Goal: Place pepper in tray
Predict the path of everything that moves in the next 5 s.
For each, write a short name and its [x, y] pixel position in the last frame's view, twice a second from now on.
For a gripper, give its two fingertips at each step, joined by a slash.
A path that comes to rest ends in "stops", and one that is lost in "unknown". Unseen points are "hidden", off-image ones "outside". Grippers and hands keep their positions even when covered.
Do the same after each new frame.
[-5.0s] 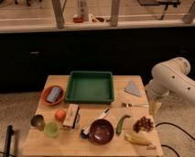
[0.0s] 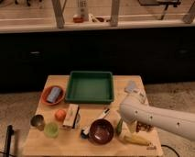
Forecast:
robot's right gripper: [132, 132]/[118, 113] [133, 130]/[119, 112] [133, 131]/[118, 113] [134, 131]/[118, 115] [135, 132]/[118, 116] [135, 133]/[118, 118] [134, 132]/[117, 116] [132, 131]/[117, 115] [130, 131]/[116, 116] [125, 127]/[120, 121] [125, 123]/[124, 122]

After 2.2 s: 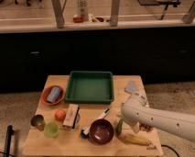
green chili pepper: [121, 124] [121, 124] [121, 124] [121, 124] [121, 124] [122, 124] [123, 123] [120, 120] [117, 117] [114, 114] [111, 110]
robot's right gripper: [135, 133]/[118, 117] [136, 134]/[118, 119] [134, 131]/[117, 115] [131, 131]/[116, 115] [128, 130]/[118, 118] [124, 125]/[122, 122] [127, 122]/[126, 121] [128, 119]/[127, 118] [126, 115]/[125, 114] [121, 111]/[121, 110] [115, 106]/[114, 105]

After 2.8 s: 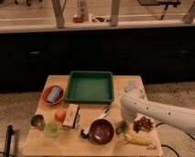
green chili pepper: [124, 125] [121, 121] [118, 118] [115, 115] [112, 112] [109, 108] [106, 105] [103, 102] [100, 98] [97, 95] [94, 92]
robot's right gripper: [125, 123]/[124, 122] [128, 120]/[127, 119] [127, 117]/[126, 116] [124, 113]/[123, 112] [118, 108]/[118, 107] [110, 103]/[110, 103] [105, 100]/[104, 99] [101, 97]/[100, 96] [98, 94]/[97, 93] [96, 92]/[95, 91] [96, 91]/[95, 90]

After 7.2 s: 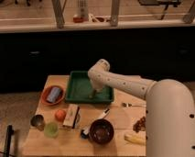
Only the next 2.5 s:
green chili pepper: [94, 91] [95, 92] [95, 94] [93, 96] [94, 98] [94, 98]
robot's right gripper: [96, 91]/[95, 89] [99, 94]/[91, 87] [101, 96]/[89, 83] [101, 95]/[89, 82] [101, 94]/[89, 81] [101, 94]/[90, 80]

